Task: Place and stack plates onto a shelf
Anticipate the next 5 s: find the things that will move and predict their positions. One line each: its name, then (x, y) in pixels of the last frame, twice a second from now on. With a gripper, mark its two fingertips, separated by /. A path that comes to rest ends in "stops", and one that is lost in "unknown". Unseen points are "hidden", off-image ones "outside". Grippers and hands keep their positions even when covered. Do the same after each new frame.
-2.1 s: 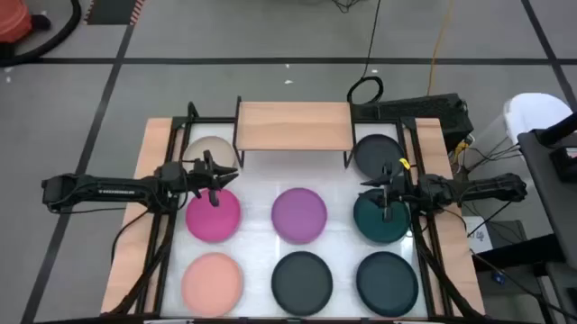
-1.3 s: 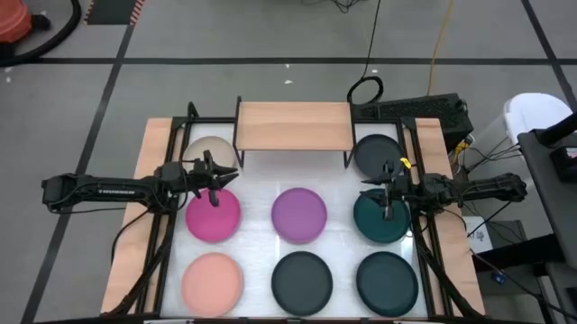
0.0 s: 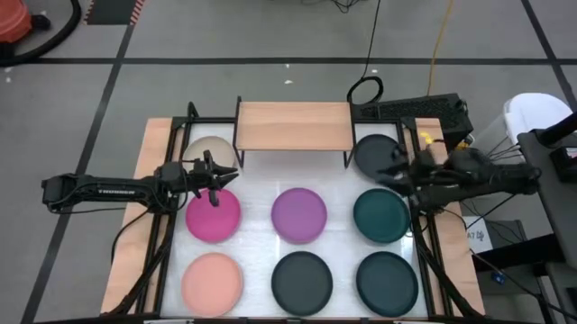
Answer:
dark blue-teal plate: (387, 283) (387, 283) (387, 283) (387, 283) (373, 286) (339, 241) (308, 111) (273, 100) (266, 113) (267, 122) (268, 125)
robot's right gripper: (376, 183)/(373, 175) (353, 251)/(351, 243) (365, 269)/(362, 261) (368, 265)/(365, 257) (367, 261)/(366, 261) (340, 213)/(340, 213) (340, 94)/(340, 94) (294, 92)/(294, 91) (287, 105)/(287, 105) stops

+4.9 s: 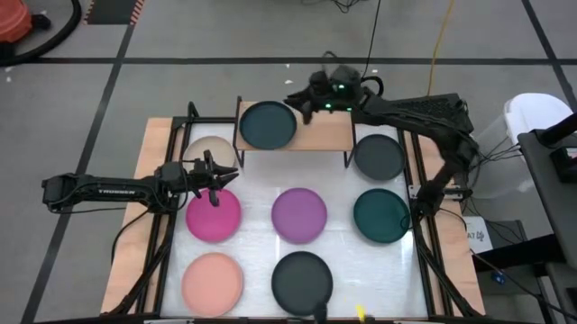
purple plate: (299, 215) (299, 215) (299, 215) (299, 215) (299, 215) (298, 215) (299, 202) (285, 140) (273, 116) (269, 119) (269, 120)
robot's left gripper: (238, 171)/(239, 174) (238, 171)/(239, 174) (238, 169)/(238, 173) (256, 194)/(255, 199) (278, 227)/(276, 230) (278, 229)/(276, 232) (285, 224)/(284, 224) (275, 162)/(275, 163) (263, 136)/(263, 138) stops
robot's right gripper: (284, 102)/(286, 98) (327, 169)/(325, 162) (343, 196)/(341, 189) stops

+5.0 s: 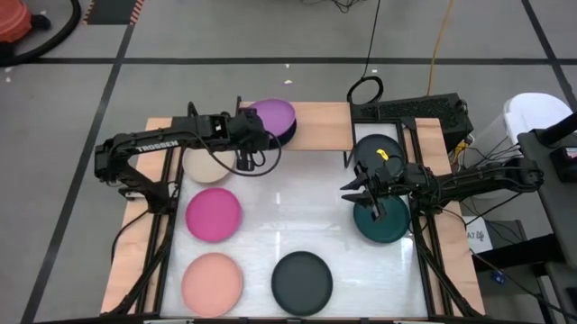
dark green plate: (381, 215) (381, 215) (381, 215) (381, 215) (381, 215) (381, 215) (381, 215) (381, 215) (378, 217) (360, 221) (336, 203)
robot's left gripper: (261, 137)/(260, 139) (261, 138)/(261, 141) (263, 132)/(263, 145) (261, 136)/(264, 150) (231, 150)/(235, 163) (227, 141)/(234, 151) stops
robot's right gripper: (342, 195)/(340, 189) (342, 195)/(340, 189) (342, 196)/(340, 189) (341, 197)/(339, 190) (338, 199)/(336, 193) (351, 201)/(351, 195) (358, 204)/(357, 198) (358, 200)/(357, 194) (359, 199)/(358, 194) (362, 196)/(362, 196) (338, 175)/(338, 175)

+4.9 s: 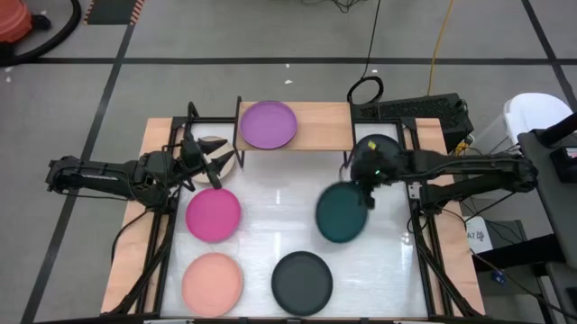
dark green plate: (342, 212) (312, 171) (283, 130) (271, 116) (269, 121) stops
robot's right gripper: (348, 184)/(348, 183) (316, 118)/(316, 118) (293, 97)/(293, 97) (291, 104)/(291, 104) (289, 102)/(291, 99) (302, 124)/(302, 117) (332, 188)/(330, 181) (338, 201)/(337, 194) stops

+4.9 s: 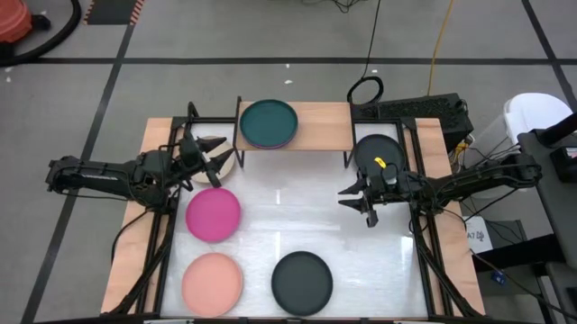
magenta plate: (213, 214) (213, 214) (213, 214) (213, 214) (213, 214) (213, 214) (213, 214) (213, 214) (213, 214) (214, 213) (224, 217)
robot's left gripper: (228, 138)/(234, 149) (226, 135)/(233, 145) (227, 136)/(233, 146) (227, 137)/(234, 146) (224, 133)/(231, 143) (219, 161)/(225, 171) (219, 170)/(224, 180) (233, 186)/(235, 197) (231, 189)/(231, 200) (234, 188)/(234, 199) (233, 194)/(233, 196)

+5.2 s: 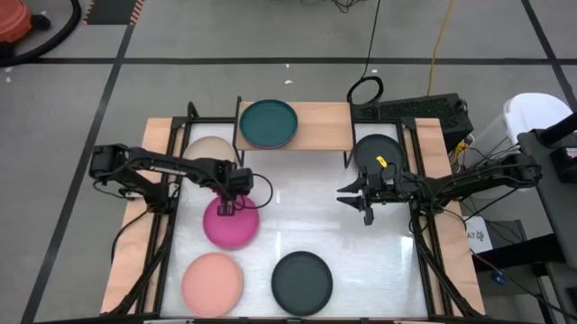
magenta plate: (231, 221) (257, 208) (274, 128) (272, 117) (268, 119) stops
robot's left gripper: (235, 193)/(235, 193) (256, 176)/(256, 176) (253, 102)/(253, 102) (243, 101)/(243, 101) (244, 104)/(245, 105) (242, 102)/(243, 103) (241, 103)/(250, 110) (230, 100)/(240, 109) (215, 126)/(221, 133) (239, 157)/(242, 165) (245, 181)/(247, 192)
robot's right gripper: (337, 198)/(336, 191) (337, 198)/(336, 191) (337, 198)/(336, 191) (337, 198)/(336, 191) (337, 198)/(336, 191) (337, 198)/(336, 191) (337, 198)/(336, 191) (336, 199)/(336, 193) (336, 199)/(336, 193) (340, 196)/(341, 189) (361, 186)/(363, 181)

